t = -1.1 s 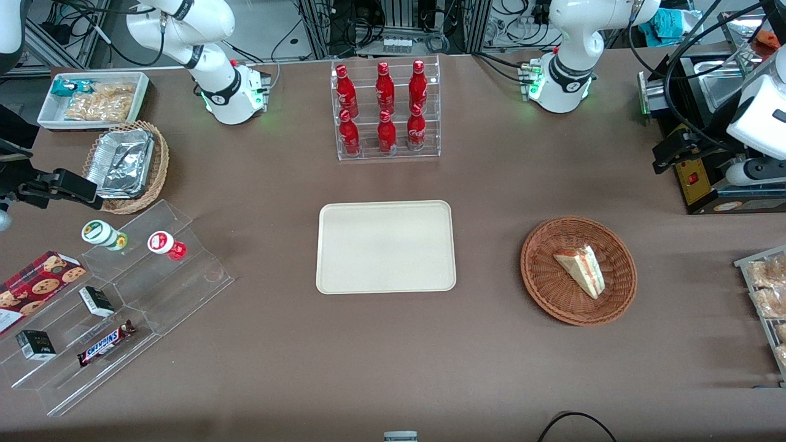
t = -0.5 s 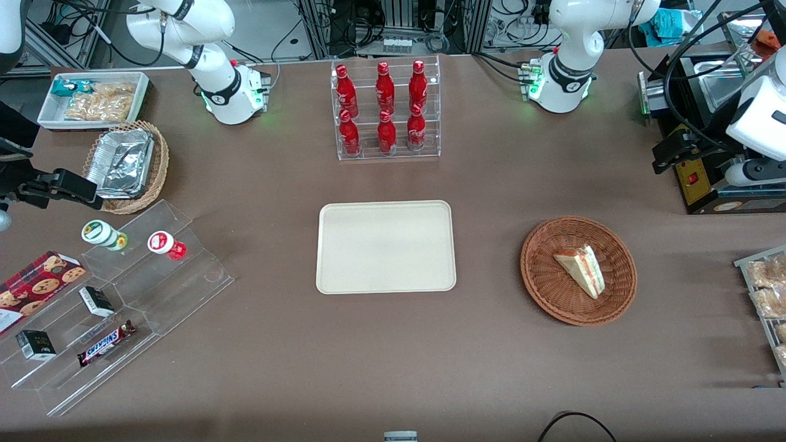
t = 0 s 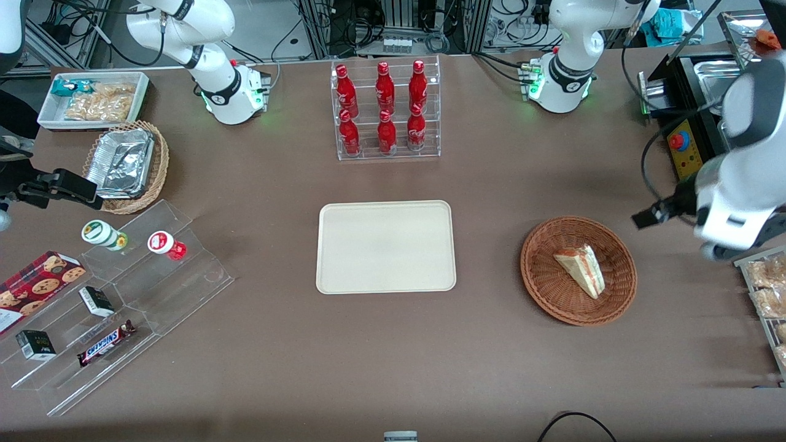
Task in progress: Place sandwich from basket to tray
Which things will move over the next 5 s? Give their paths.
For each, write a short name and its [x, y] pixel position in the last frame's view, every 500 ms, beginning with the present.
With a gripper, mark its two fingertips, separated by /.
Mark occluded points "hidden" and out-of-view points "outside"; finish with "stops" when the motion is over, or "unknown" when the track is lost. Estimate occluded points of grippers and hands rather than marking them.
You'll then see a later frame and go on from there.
triangular wrapped sandwich: [582, 269] [582, 269] [582, 269] [582, 271] [581, 273] [524, 268] [475, 261] [434, 255] [392, 248] stops
gripper: [637, 219]/[677, 199] [602, 267]/[631, 243] [581, 270]/[605, 246] [572, 267]/[595, 246] [580, 265]/[587, 258] [530, 254]/[536, 250] [427, 235]/[435, 232] [392, 234]/[400, 233] [384, 236]/[399, 234] [418, 242]/[456, 235] [519, 234]/[561, 229]

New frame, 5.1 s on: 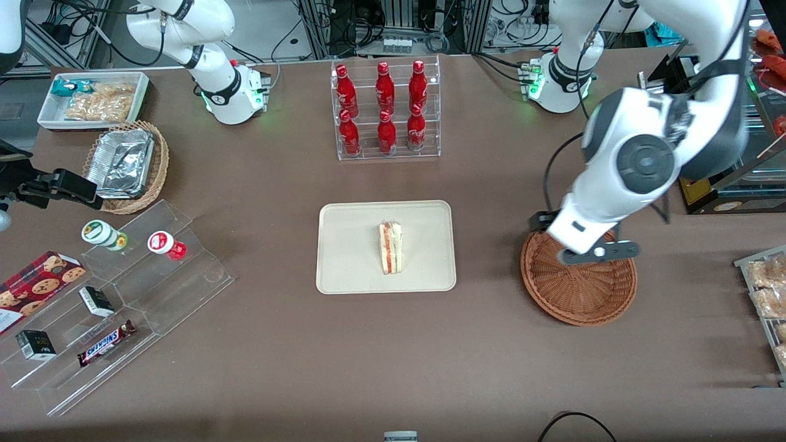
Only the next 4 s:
gripper: [541, 229]/[583, 224] [615, 206]/[660, 201] [628, 194]/[676, 189] [639, 188]/[689, 184] [634, 178]/[684, 175] [648, 163]/[700, 156] [649, 163]/[702, 156] stops

